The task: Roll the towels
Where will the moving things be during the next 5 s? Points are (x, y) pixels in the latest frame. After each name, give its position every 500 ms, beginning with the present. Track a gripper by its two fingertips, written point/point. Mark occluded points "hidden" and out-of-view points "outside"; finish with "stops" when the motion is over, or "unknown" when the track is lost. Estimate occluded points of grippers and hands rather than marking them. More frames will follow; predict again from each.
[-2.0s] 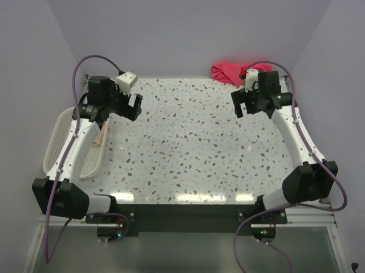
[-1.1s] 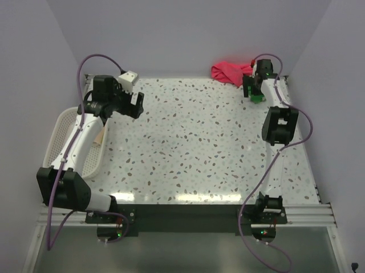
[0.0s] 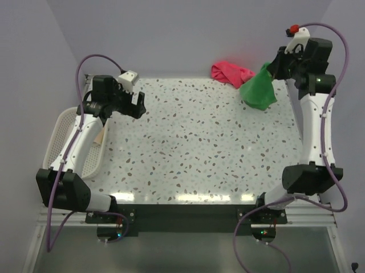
green towel: (259, 91) (225, 111) (188, 131) (198, 147) (201, 150) (202, 145) (207, 140) stops
robot's left gripper: (129, 102)/(145, 110) (132, 98)/(148, 105) (136, 98)/(150, 107) (156, 122)/(164, 130) (173, 119)/(179, 124) (171, 119)/(171, 119) (170, 149)/(171, 158) (168, 136)/(167, 155) (176, 154)/(171, 161) (172, 160)/(168, 165) (162, 156)/(162, 156)
robot's right gripper: (269, 67)/(269, 67) (224, 56)/(224, 56) (236, 98)/(236, 98) (257, 144)/(257, 144) (261, 144)/(261, 144) (262, 135)/(262, 134) (257, 132)/(258, 132) (258, 139)/(258, 139) (258, 139)/(258, 139) (257, 146)/(257, 146) (250, 155)/(256, 150)

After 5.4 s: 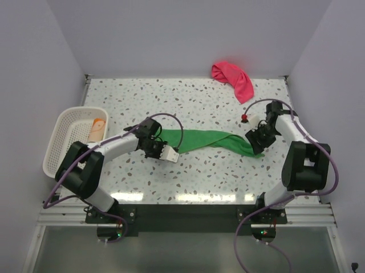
green towel: (205, 140) (204, 141) (204, 142) (204, 142) (205, 141) (203, 139) (191, 138) (189, 132) (194, 123) (199, 113) (200, 123)
robot's left gripper: (161, 156)/(161, 156) (158, 157)/(158, 157) (157, 157)/(157, 157) (157, 158)/(157, 158) (157, 133)/(157, 133) (149, 117)/(149, 117) (147, 113)/(147, 113) (147, 116)/(147, 116) (147, 118)/(147, 118) (142, 93)/(142, 93) (136, 101)/(136, 101)
robot's right gripper: (255, 154)/(261, 148) (259, 153)/(264, 152) (255, 160)/(260, 158) (256, 162)/(256, 162) (260, 147)/(260, 147) (270, 124)/(270, 124) (260, 123)/(267, 119) (244, 140)/(251, 138) (247, 141)/(247, 141) (267, 98)/(267, 98) (278, 108)/(278, 108)

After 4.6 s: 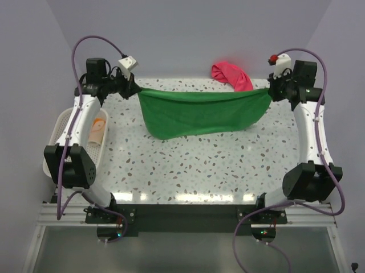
green towel: (201, 111) (200, 128) (199, 144) (198, 135) (197, 132) (197, 132) (197, 132) (197, 132) (197, 132) (195, 133) (193, 134)
robot's left gripper: (141, 89)/(141, 89) (133, 106)/(133, 106) (139, 110)/(139, 110) (144, 105)/(144, 105) (140, 95)/(147, 97) (144, 124)/(144, 126) (143, 144)/(145, 147) (135, 142)/(140, 148) (143, 150)/(143, 151) (132, 152)/(135, 154) (135, 148)/(138, 151)
robot's right gripper: (270, 92)/(270, 92) (281, 110)/(281, 110) (263, 116)/(263, 116) (253, 110)/(253, 110) (244, 108)/(256, 104) (249, 132)/(253, 130) (250, 153)/(253, 152) (251, 153)/(253, 152) (251, 153)/(253, 152) (253, 154)/(255, 153) (254, 157)/(256, 155)

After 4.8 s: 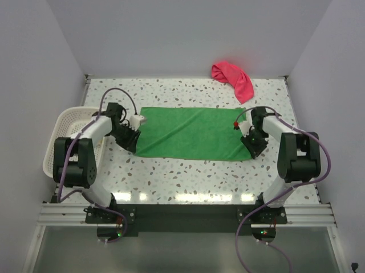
green towel: (193, 134) (193, 134) (194, 134) (194, 134) (194, 134) (194, 134) (195, 137) (195, 140) stops
robot's left gripper: (132, 149)/(135, 152) (142, 149)/(144, 151) (155, 138)/(157, 140) (146, 140)/(149, 143) (140, 145)/(142, 147) (139, 148)/(140, 149) (135, 158)/(136, 158) (134, 163)/(136, 165) (142, 123)/(146, 126) (143, 122)/(148, 125) (142, 119)/(147, 122)
robot's right gripper: (253, 158)/(256, 156) (252, 157)/(255, 155) (252, 158)/(254, 156) (251, 152)/(253, 150) (250, 155)/(252, 153) (251, 156)/(252, 155) (257, 159)/(257, 159) (257, 163)/(259, 160) (248, 125)/(251, 124) (244, 118)/(249, 117) (242, 118)/(246, 118)

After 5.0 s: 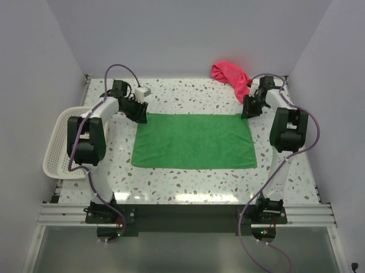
robot's left gripper: (142, 119)/(147, 122) (139, 115)/(144, 118) (139, 114)/(144, 116) (139, 112)/(144, 115) (138, 112)/(144, 115) (138, 112)/(144, 115) (138, 112)/(144, 114) (138, 112)/(144, 114) (138, 112)/(144, 114) (139, 112)/(144, 114) (142, 112)/(143, 113)

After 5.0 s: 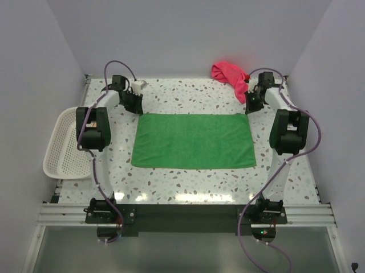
green towel: (194, 142) (194, 141) (194, 141) (194, 141) (194, 141) (193, 139) (193, 139) (193, 146) (193, 147) stops
robot's left gripper: (142, 112)/(143, 113) (143, 111)/(145, 111) (141, 111)/(144, 112) (140, 114)/(143, 116) (143, 114)/(143, 115) (140, 109)/(140, 109) (134, 115)/(134, 115) (130, 140)/(130, 140) (131, 146)/(131, 146) (130, 152)/(130, 152) (130, 156)/(130, 156)
robot's right gripper: (247, 113)/(247, 113) (248, 110)/(248, 110) (248, 110)/(248, 110) (248, 110)/(248, 110) (248, 110)/(248, 110) (248, 107)/(248, 107) (247, 114)/(247, 114) (252, 132)/(252, 132) (250, 139)/(250, 139) (251, 147)/(251, 147) (251, 152)/(251, 152)

